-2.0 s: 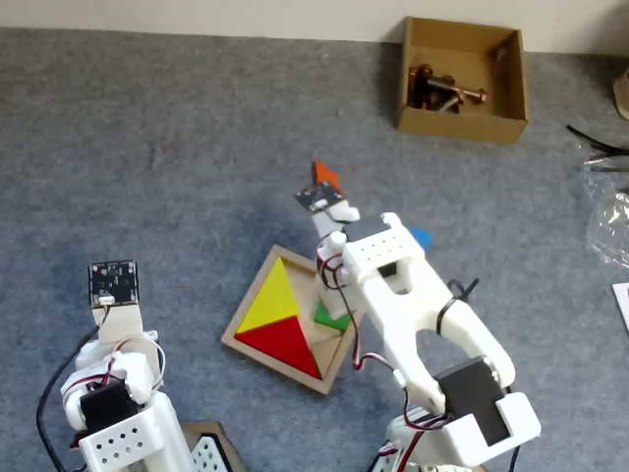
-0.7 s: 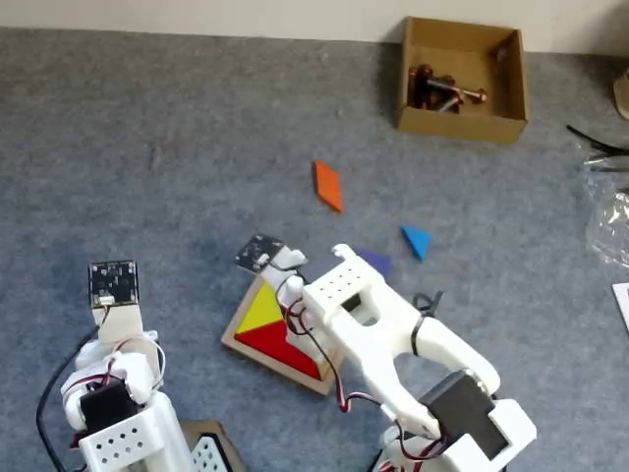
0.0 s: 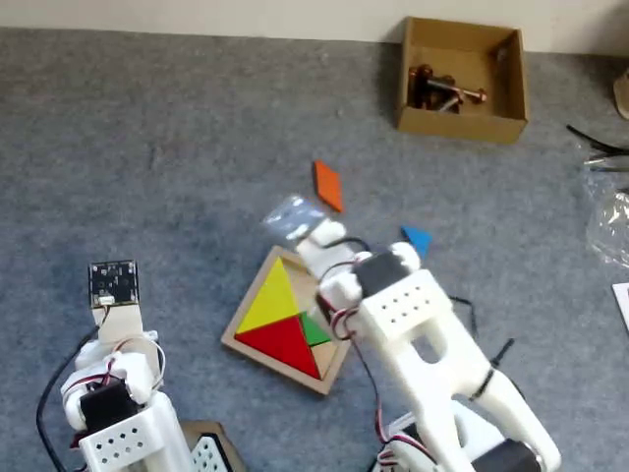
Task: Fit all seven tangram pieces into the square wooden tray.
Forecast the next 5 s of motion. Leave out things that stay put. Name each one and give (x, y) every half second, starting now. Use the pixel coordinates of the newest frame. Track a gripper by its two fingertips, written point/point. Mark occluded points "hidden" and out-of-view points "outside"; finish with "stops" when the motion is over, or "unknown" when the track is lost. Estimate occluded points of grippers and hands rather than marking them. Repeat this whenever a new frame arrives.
right gripper: (345, 323)/(333, 305) (361, 296)/(351, 278) (370, 271)/(361, 251) (372, 267)/(362, 244) (371, 264)/(361, 242) (368, 263)/(361, 241) (362, 263)/(355, 241) (371, 258)/(364, 239) stops

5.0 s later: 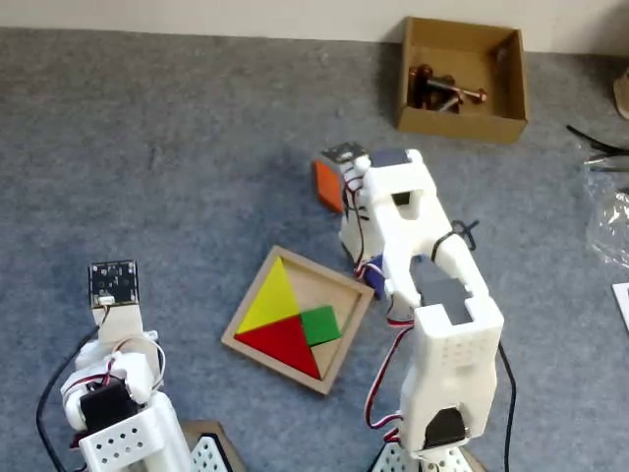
purple triangle tangram piece: (375, 268) (375, 268) (375, 270) (374, 270) (378, 270) (378, 262) (375, 254) (373, 245) (374, 244) stops
right gripper: (372, 261)/(364, 241) (370, 261)/(361, 242) (369, 269)/(360, 248) (369, 269)/(360, 248) (374, 267)/(366, 247) (379, 262)/(371, 243) (383, 255)/(375, 237) (386, 249)/(380, 232) (381, 245)/(372, 229) (374, 244)/(363, 227) (377, 246)/(366, 229)

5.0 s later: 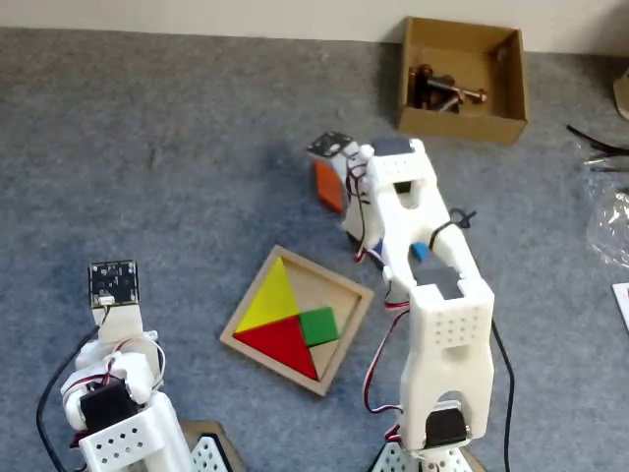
purple triangle tangram piece: (378, 246) (376, 246) (376, 246) (381, 251) (384, 256) (383, 258) (384, 261) (384, 264) hidden hidden (378, 265)
right gripper: (377, 246)/(366, 229) (374, 243)/(363, 226) (374, 243)/(363, 226) (380, 244)/(370, 227) (383, 247)/(376, 230) (381, 253)/(378, 235) (381, 259)/(378, 240) (383, 263)/(377, 244) (379, 259)/(373, 241) (374, 256)/(368, 239) (373, 251)/(368, 234)

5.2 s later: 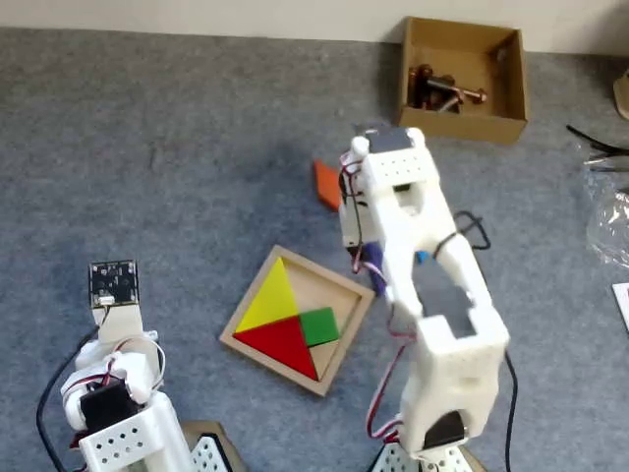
right gripper: (374, 249)/(370, 231) (375, 275)/(372, 250) (376, 274)/(373, 248) (376, 272)/(373, 246) (375, 271)/(372, 245) (375, 275)/(371, 250) stops

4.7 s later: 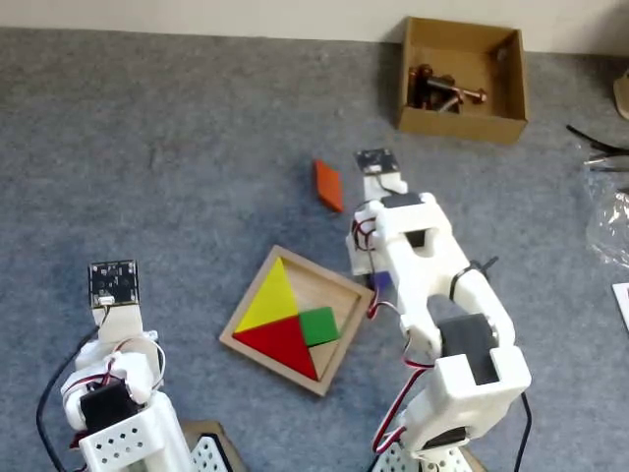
purple triangle tangram piece: (379, 274) (377, 275) (370, 276) (363, 276) (354, 285) (349, 305) (346, 311) stops
right gripper: (375, 274)/(372, 253) (375, 274)/(372, 255) (368, 274)/(365, 255) (362, 274)/(357, 256) (353, 283)/(348, 265) (348, 303)/(343, 285) (345, 310)/(340, 292) (339, 309)/(335, 291) (339, 309)/(336, 291) (339, 313)/(336, 293) (336, 316)/(332, 297)

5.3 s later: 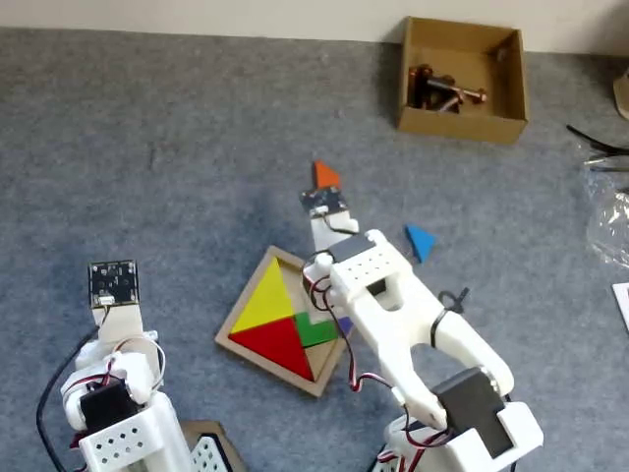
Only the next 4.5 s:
purple triangle tangram piece: (343, 310) (345, 305) (345, 305) (345, 305) (341, 303) (334, 300) stops
right gripper: (333, 319)/(329, 299) (368, 295)/(367, 282) (383, 297)/(382, 287) (377, 306)/(376, 297) (368, 314)/(366, 305) (360, 317)/(358, 308) (359, 322)/(357, 314) (361, 329)/(358, 321) (358, 330)/(356, 321) (353, 332)/(350, 323)

